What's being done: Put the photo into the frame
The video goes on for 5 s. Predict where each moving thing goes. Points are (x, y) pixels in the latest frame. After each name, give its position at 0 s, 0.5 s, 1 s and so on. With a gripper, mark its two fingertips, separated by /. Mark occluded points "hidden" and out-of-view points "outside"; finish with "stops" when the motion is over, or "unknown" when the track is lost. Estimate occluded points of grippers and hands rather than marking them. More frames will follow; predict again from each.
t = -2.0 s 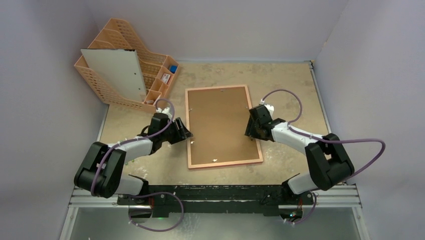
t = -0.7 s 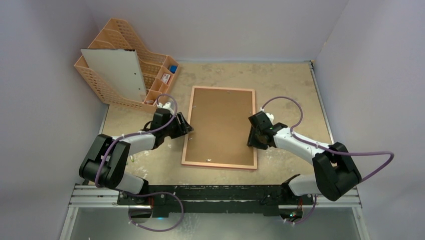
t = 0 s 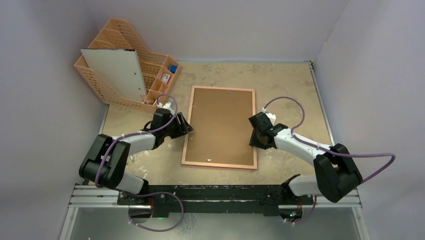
robot's right gripper: (252, 144)/(257, 145) (250, 143)/(254, 144) (250, 142)/(254, 144) (247, 136)/(255, 137) (246, 144)/(250, 143) (244, 144)/(251, 143) (246, 121)/(259, 124) (245, 113)/(255, 115) (248, 112)/(257, 113) (250, 111)/(254, 112) (251, 109)/(257, 110)

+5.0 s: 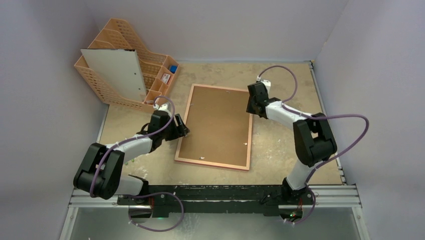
robot's left gripper: (178, 133)/(189, 130) (181, 136)/(188, 133) (182, 142)/(190, 139) (185, 135)/(190, 133) (184, 135)/(189, 133) (184, 135)/(189, 133) (180, 133)/(188, 130) (188, 146)/(197, 145) (194, 170)/(206, 171) (190, 165)/(202, 163) (183, 153)/(195, 149)
robot's right gripper: (251, 109)/(257, 110) (240, 103)/(247, 105) (232, 103)/(237, 105) (226, 98)/(231, 100) (225, 91)/(229, 92) (226, 89)/(229, 91) (224, 79)/(231, 81) (227, 74)/(236, 77) (234, 77)/(243, 78) (235, 84)/(243, 84) (250, 94)/(258, 95)

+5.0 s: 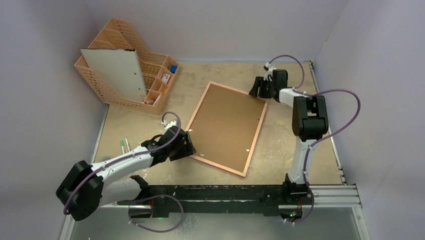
wooden picture frame with brown backing: (225, 126) (227, 126) (236, 127) (253, 125) stops
robot's left gripper: (183, 154)/(195, 150) (181, 140)/(193, 137) (191, 132)/(203, 130) (204, 123)/(214, 121) (201, 126)/(206, 124) stops
robot's right gripper: (249, 94)/(257, 94) (259, 101)/(267, 104) (266, 112)/(273, 118) (258, 111)/(265, 116) (225, 123)/(227, 124) (214, 127)/(215, 127) (213, 130)/(214, 130) (211, 132)/(212, 132) (212, 134)/(213, 134) (212, 129)/(214, 129) (212, 129)/(213, 129)

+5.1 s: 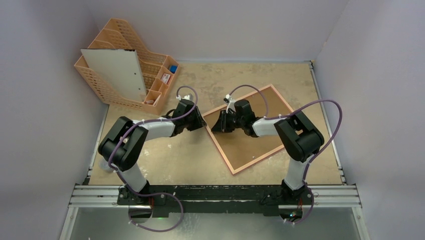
robot's left gripper: (201, 125)/(205, 123) (201, 125)/(205, 123) (201, 125)/(205, 123) (202, 123)/(206, 121) (197, 121)/(205, 119) (197, 111)/(207, 113) (198, 113)/(205, 115) (200, 103)/(205, 104) (197, 102)/(206, 103) (200, 105)/(205, 106) (200, 105)/(203, 106)
robot's right gripper: (212, 130)/(213, 130) (212, 132)/(214, 132) (212, 133)/(213, 133) (212, 134)/(215, 133) (218, 134)/(221, 133) (229, 130)/(233, 131) (230, 133)/(234, 134) (223, 125)/(226, 125) (210, 114)/(214, 115) (208, 117)/(210, 116) (207, 117)/(208, 117)

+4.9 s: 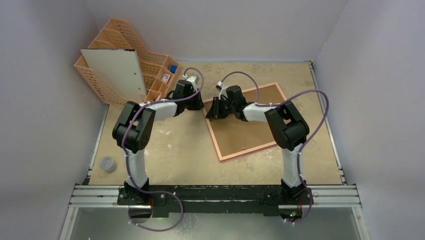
wooden picture frame with brown backing: (250, 118) (250, 118) (250, 118) (250, 119) (250, 119) (250, 121) (250, 121) (250, 121) (251, 120) (248, 119) (241, 120)
robot's left gripper: (200, 105)/(203, 106) (200, 105)/(203, 105) (199, 104)/(203, 104) (200, 104)/(203, 104) (200, 104)/(203, 104) (200, 105)/(203, 105) (200, 99)/(207, 100) (207, 92)/(217, 95) (211, 101)/(215, 103) (203, 111)/(205, 112) (202, 134)/(205, 134)
robot's right gripper: (207, 117)/(208, 117) (207, 118)/(209, 118) (209, 120)/(212, 120) (208, 120)/(210, 120) (208, 121)/(210, 121) (210, 130)/(212, 130) (230, 120)/(235, 121) (253, 116)/(268, 125) (254, 131)/(268, 140) (244, 121)/(258, 127) (223, 109)/(236, 112)

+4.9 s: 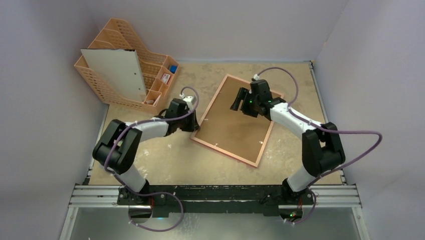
wooden picture frame with brown backing: (240, 117) (246, 132) (246, 133) (245, 133) (243, 132) (240, 130) (237, 127) (234, 122) (227, 111) (221, 106) (218, 104)
robot's left gripper: (197, 128)/(200, 128) (203, 148)/(207, 149) (199, 145)/(208, 146) (196, 146)/(205, 145) (197, 147)/(206, 145) (206, 146)/(210, 143) (207, 143)/(209, 141) (205, 125)/(208, 124) (199, 105)/(203, 106) (196, 97)/(200, 99) (195, 92)/(199, 95)
robot's right gripper: (231, 108)/(243, 112) (211, 117)/(223, 119) (210, 120)/(218, 122) (214, 121)/(216, 121) (210, 123)/(210, 123) (205, 118)/(205, 118) (202, 111)/(208, 112) (217, 79)/(233, 85) (228, 77)/(245, 84) (220, 76)/(234, 82) (216, 79)/(229, 87)

